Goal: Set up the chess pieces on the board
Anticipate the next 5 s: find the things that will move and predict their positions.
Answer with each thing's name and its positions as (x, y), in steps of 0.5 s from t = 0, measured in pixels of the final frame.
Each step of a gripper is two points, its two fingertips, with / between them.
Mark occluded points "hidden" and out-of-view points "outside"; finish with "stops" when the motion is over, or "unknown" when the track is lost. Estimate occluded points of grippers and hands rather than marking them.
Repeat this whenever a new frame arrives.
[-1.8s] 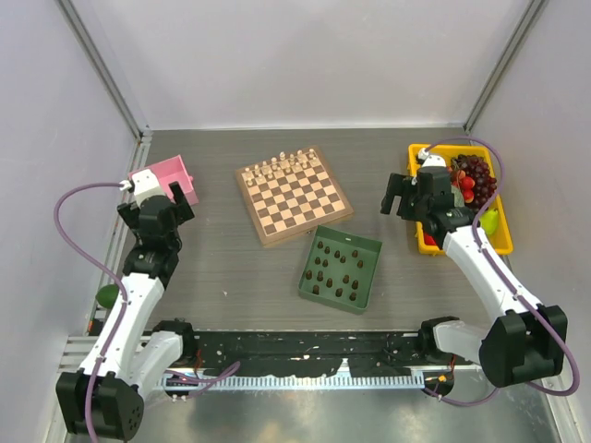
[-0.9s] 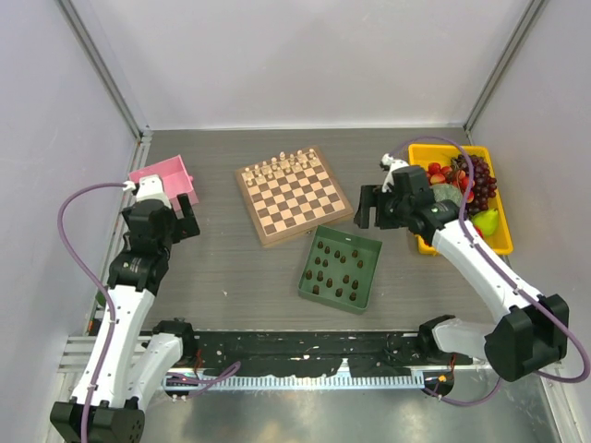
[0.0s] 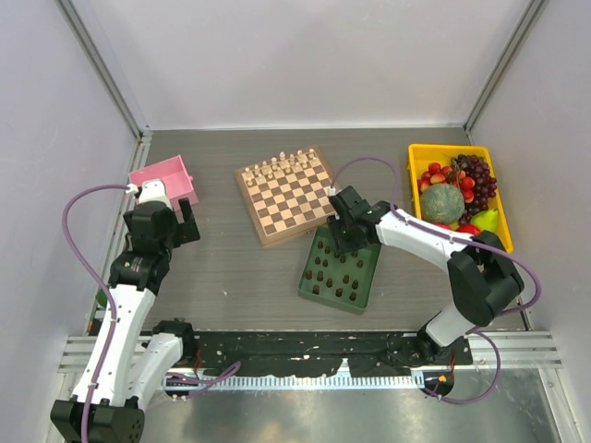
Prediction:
dark chess pawn: (337, 254) (337, 254) (337, 254) (337, 254) hidden (277, 213) (271, 216) (268, 218) stops
robot's right gripper: (337, 252)/(347, 249) (334, 251)/(341, 249) (335, 253)/(340, 252) (336, 246)/(340, 245) (308, 210)/(311, 209) (275, 212)/(278, 210) (269, 216)/(272, 215) (267, 219)/(270, 217) (264, 221)/(267, 220) stops

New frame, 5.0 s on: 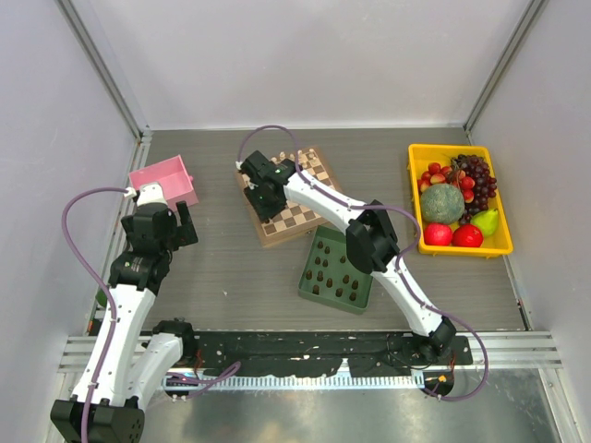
dark chess pawn: (327, 249) (327, 249) (327, 249) (327, 249) (327, 249) (327, 249) (327, 249) (327, 249) (327, 249) (322, 243) (303, 223)
robot's right gripper: (262, 222)/(269, 218) (258, 216)/(276, 206) (300, 205)/(322, 195) (328, 237)/(341, 233) (323, 244)/(332, 242) (325, 248)/(333, 246) (325, 251)/(332, 249) (324, 249)/(331, 247) (325, 248)/(330, 246) (328, 246)/(331, 245) (313, 216)/(316, 215)

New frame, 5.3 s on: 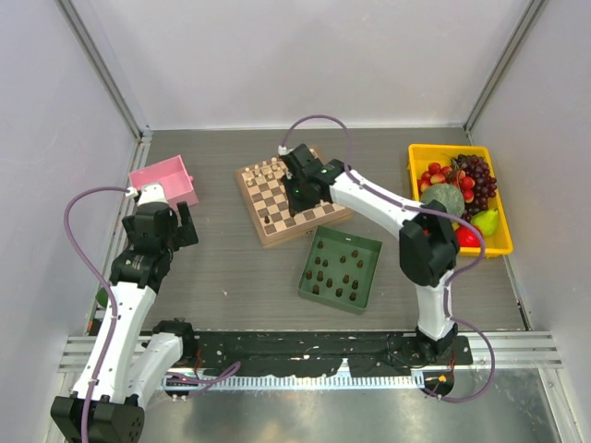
dark chess pawn: (293, 213) (286, 214) (279, 216) stops
robot's right gripper: (291, 212)/(294, 211) (275, 212)/(277, 211) (277, 214)/(279, 213) (275, 215)/(278, 213) (269, 211)/(279, 207) (313, 222)/(325, 219) (318, 240)/(328, 238) (317, 241)/(324, 239) stops

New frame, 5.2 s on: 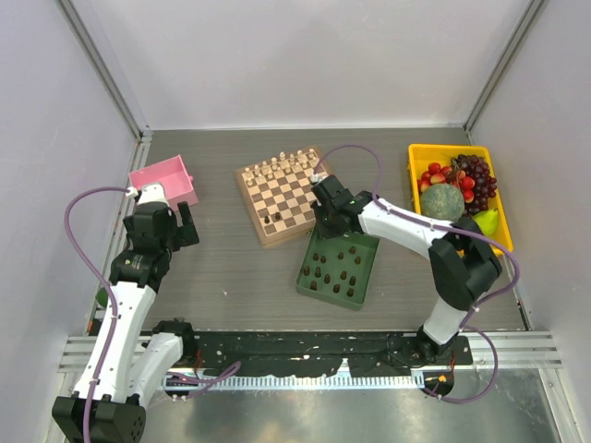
dark chess pawn: (321, 236) (308, 212) (292, 211) (288, 212) stops
robot's right gripper: (320, 236)/(324, 235) (306, 209)/(309, 208) (290, 213)/(293, 212) (287, 212)/(290, 211) (285, 212)/(288, 210) (281, 211)/(289, 208) (318, 217)/(328, 214) (331, 250)/(340, 247) (335, 251)/(343, 248) (339, 255)/(345, 253) (341, 255)/(344, 254)

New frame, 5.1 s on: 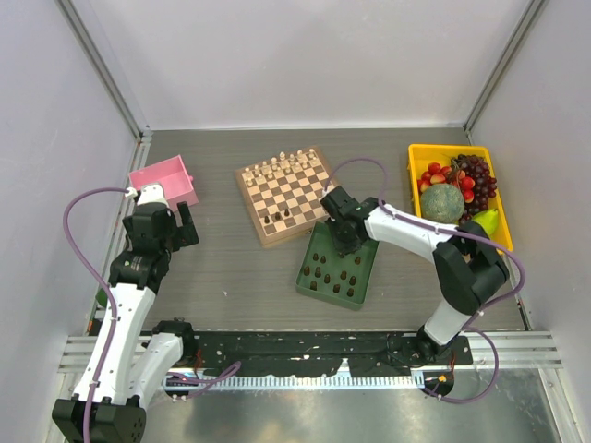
dark chess pawn: (342, 254) (316, 208) (301, 204) (296, 207) stops
robot's right gripper: (341, 253)/(344, 252) (314, 205)/(318, 204) (298, 205)/(301, 204) (296, 207)/(299, 206) (295, 209)/(298, 208) (291, 205)/(300, 202) (323, 205)/(333, 202) (345, 241)/(356, 239) (346, 248)/(355, 247) (348, 250)/(357, 248) (352, 250)/(361, 248)

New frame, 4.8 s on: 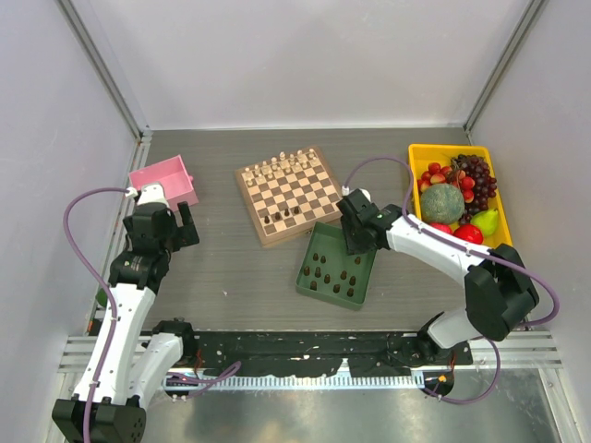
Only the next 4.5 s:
dark chess pawn: (353, 249) (353, 249) (353, 249) (353, 249) (350, 248) (346, 243) hidden (309, 205) stops
robot's right gripper: (350, 251)/(359, 250) (352, 249)/(361, 248) (348, 251)/(356, 249) (348, 250)/(355, 248) (348, 247)/(352, 247) (345, 242)/(349, 241) (326, 205)/(329, 205) (308, 204)/(311, 203) (305, 202)/(308, 201) (303, 205)/(309, 204)

